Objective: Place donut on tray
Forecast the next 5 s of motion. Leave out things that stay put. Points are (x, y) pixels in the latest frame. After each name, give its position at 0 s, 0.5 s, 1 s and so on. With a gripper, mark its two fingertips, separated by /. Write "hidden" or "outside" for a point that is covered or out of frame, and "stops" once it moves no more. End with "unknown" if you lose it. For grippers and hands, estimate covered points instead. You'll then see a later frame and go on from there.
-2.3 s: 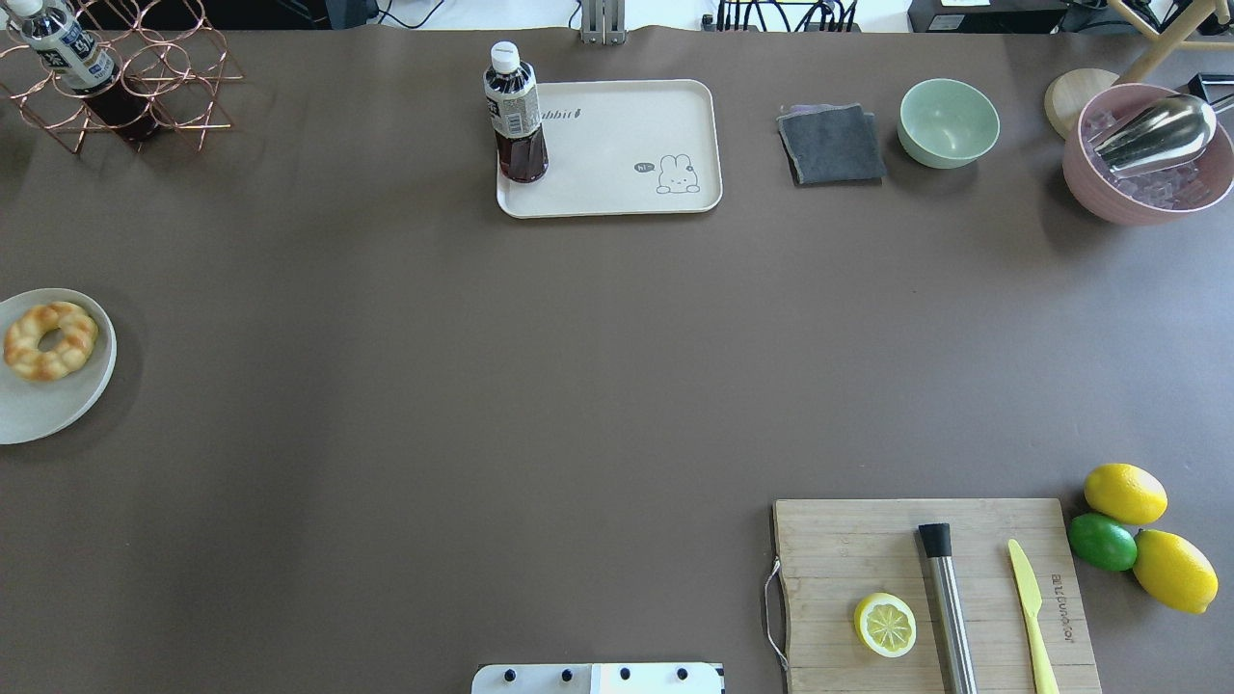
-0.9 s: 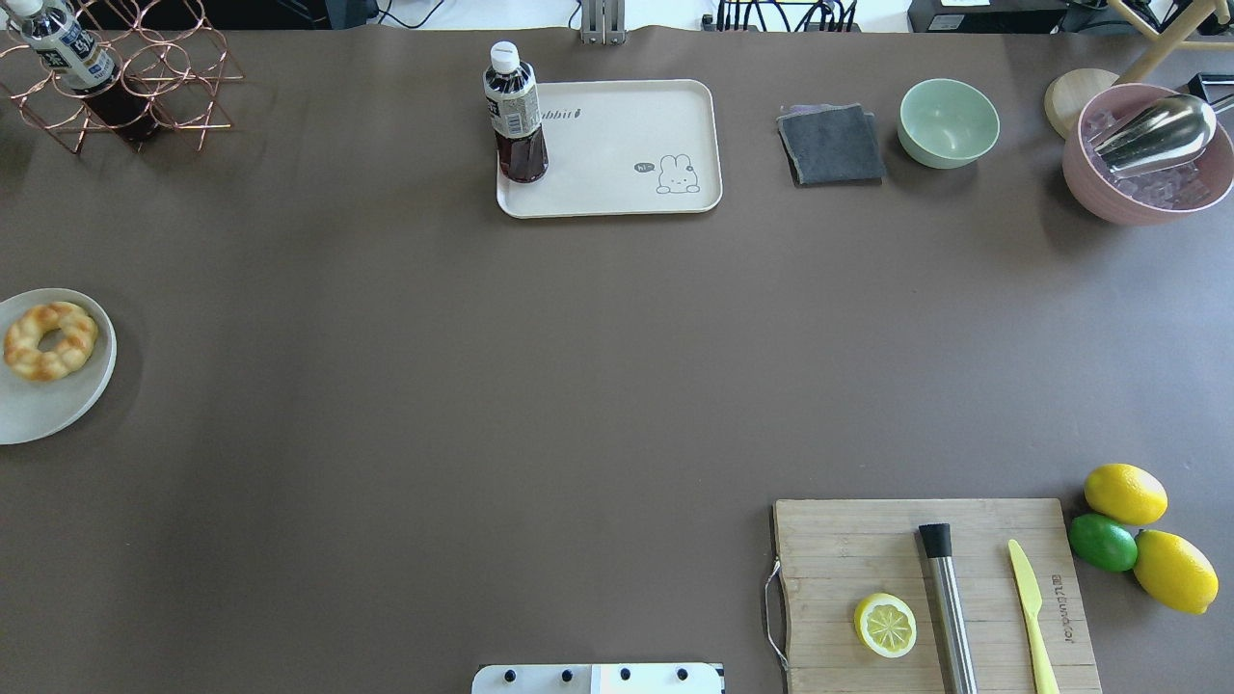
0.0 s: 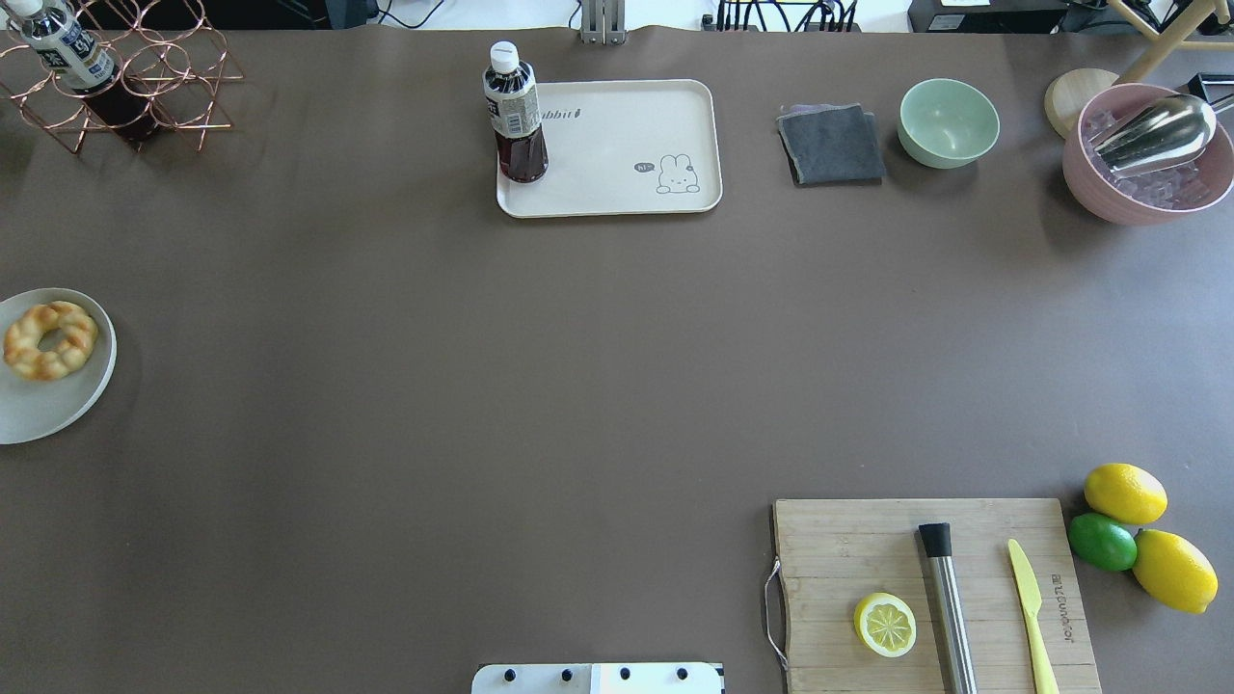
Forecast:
white round plate: (27, 366) (27, 366) (27, 366) (27, 366) (18, 366) (82, 333) (235, 275) (392, 236) (520, 249) (606, 258) (689, 273)
golden twisted donut: (50, 341) (50, 341) (50, 341) (50, 341) (43, 339) (98, 310) (241, 254) (388, 217) (509, 230) (589, 239) (668, 253)
left gripper: outside outside outside outside outside (19, 320)/(15, 326) (162, 280)/(158, 285) (316, 252)/(312, 258) (438, 269)/(434, 275) (522, 283)/(518, 289) (603, 300)/(599, 306)

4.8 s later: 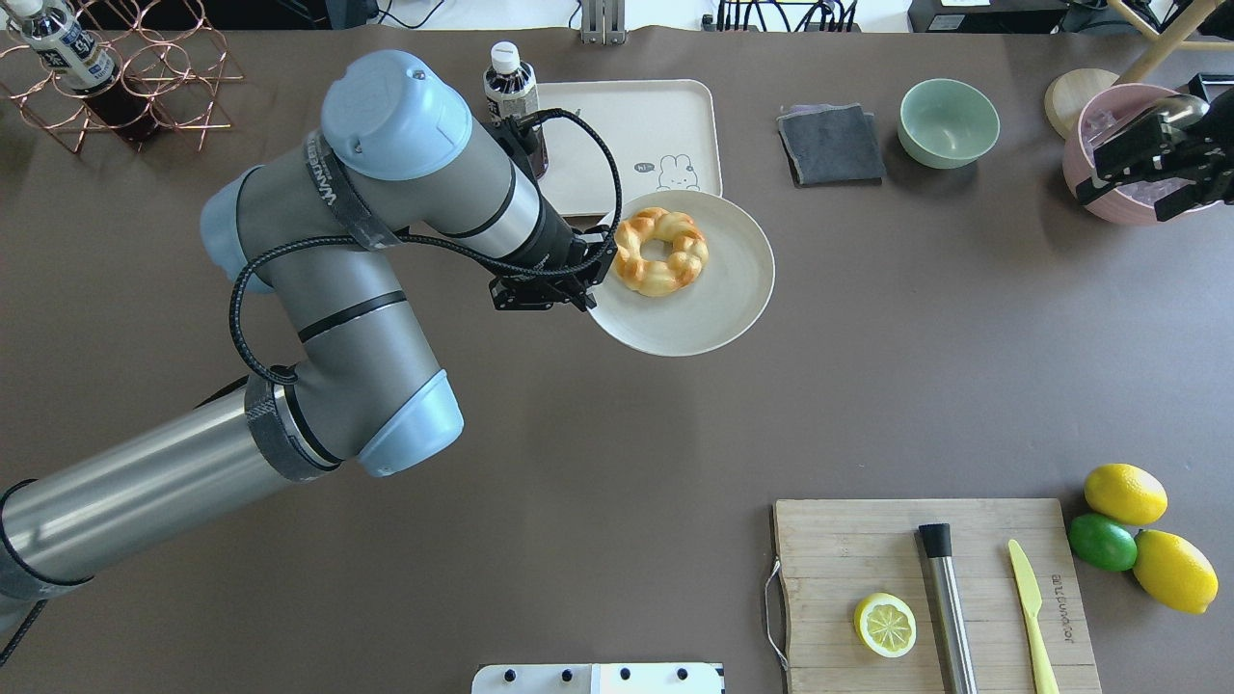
white round plate: (679, 272) (704, 273) (706, 272) (708, 270) (711, 271) (711, 273) (708, 272) (689, 232) (666, 176) (653, 130) (641, 121)
golden twisted donut: (659, 253) (681, 252) (683, 251) (687, 249) (690, 250) (690, 252) (689, 251) (672, 213) (657, 160) (651, 113) (640, 105)
left gripper: (594, 299)/(590, 305) (618, 303)/(614, 308) (621, 303)/(617, 308) (622, 303)/(618, 308) (624, 303)/(620, 308) (631, 298)/(609, 313) (635, 291)/(589, 319) (601, 292)/(528, 335) (576, 295)/(489, 345) stops
right gripper: (1080, 197)/(1159, 214) (968, 217)/(1047, 239) (803, 254)/(878, 279) (781, 275)/(833, 291) (791, 283)/(813, 291) (795, 286)/(808, 291) (794, 284)/(806, 288) (769, 246)/(778, 250) (740, 196)/(747, 200) (715, 160)/(720, 165) (691, 152)/(700, 163)

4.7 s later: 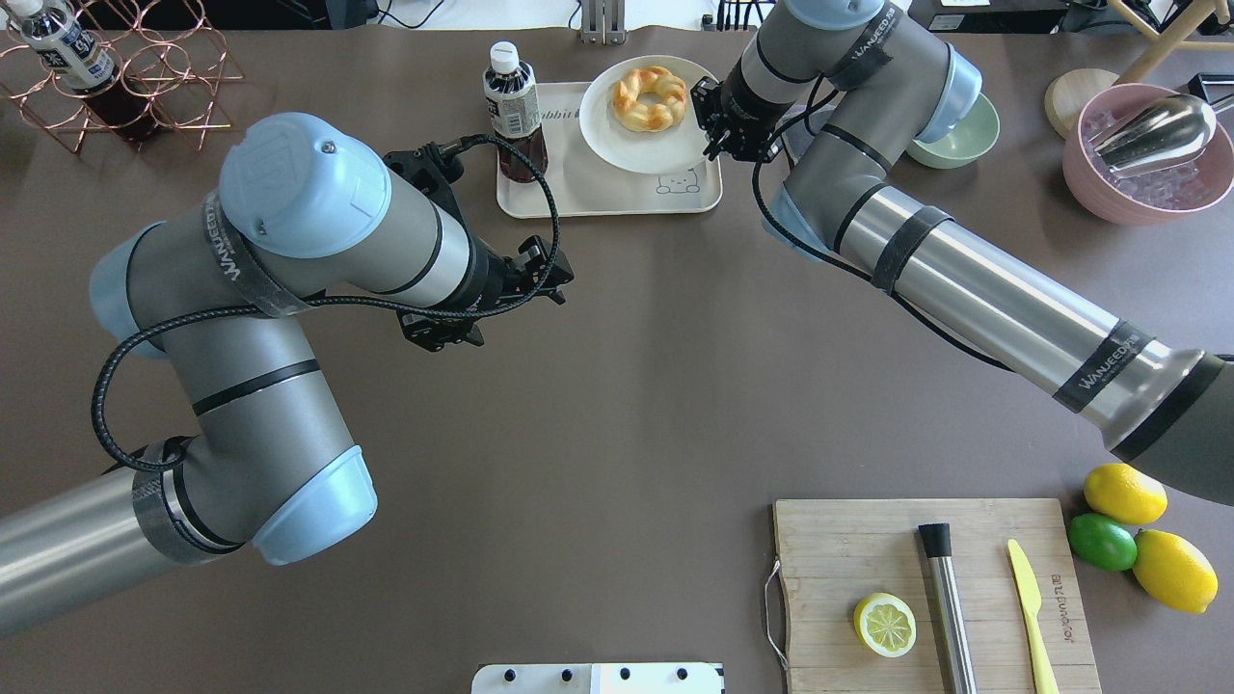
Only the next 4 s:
white round plate: (650, 116) (634, 125) (625, 131) stops
golden twisted donut: (650, 98) (633, 109) (623, 116) stops
left gripper: (569, 295)/(482, 343) (569, 295)/(481, 343) (566, 294)/(477, 342) (552, 290)/(461, 335) (416, 276)/(329, 315) (166, 255)/(90, 285) outside outside outside
right gripper: (706, 150)/(712, 156) (681, 153)/(692, 168) (659, 140)/(690, 175) (659, 124)/(715, 172) (794, 132)/(860, 169) (1049, 150)/(1122, 165) outside outside outside

